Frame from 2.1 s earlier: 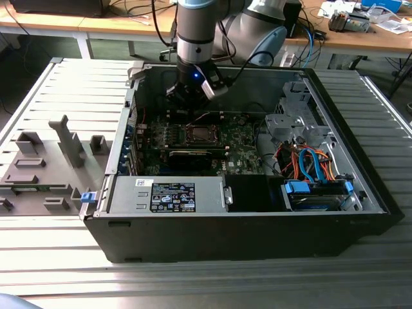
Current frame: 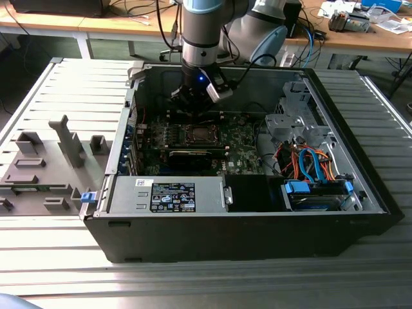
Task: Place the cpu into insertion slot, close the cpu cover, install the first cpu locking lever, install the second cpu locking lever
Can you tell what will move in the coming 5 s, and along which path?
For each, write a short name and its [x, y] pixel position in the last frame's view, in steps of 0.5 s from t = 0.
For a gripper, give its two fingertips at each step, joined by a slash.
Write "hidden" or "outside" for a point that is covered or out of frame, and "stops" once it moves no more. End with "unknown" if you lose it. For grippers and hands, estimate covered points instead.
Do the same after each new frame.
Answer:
gripper: [194, 123]/[194, 123] [196, 124]/[196, 124] [198, 124]/[198, 124] [200, 124]/[199, 124] [202, 125]/[202, 125] [205, 125]/[205, 125] [207, 123]/[206, 123] [207, 120]/[207, 120] [208, 126]/[208, 126] [209, 132]/[208, 132] [209, 136]/[209, 136]

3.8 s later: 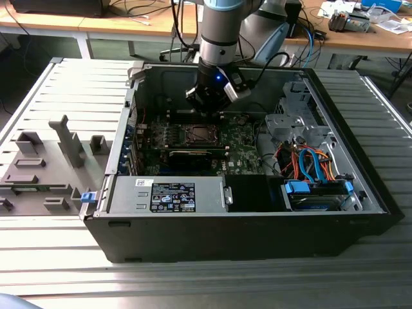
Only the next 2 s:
gripper: [207, 123]/[207, 123] [209, 130]/[208, 130] [209, 134]/[209, 134] [209, 133]/[209, 133] [210, 126]/[210, 126]

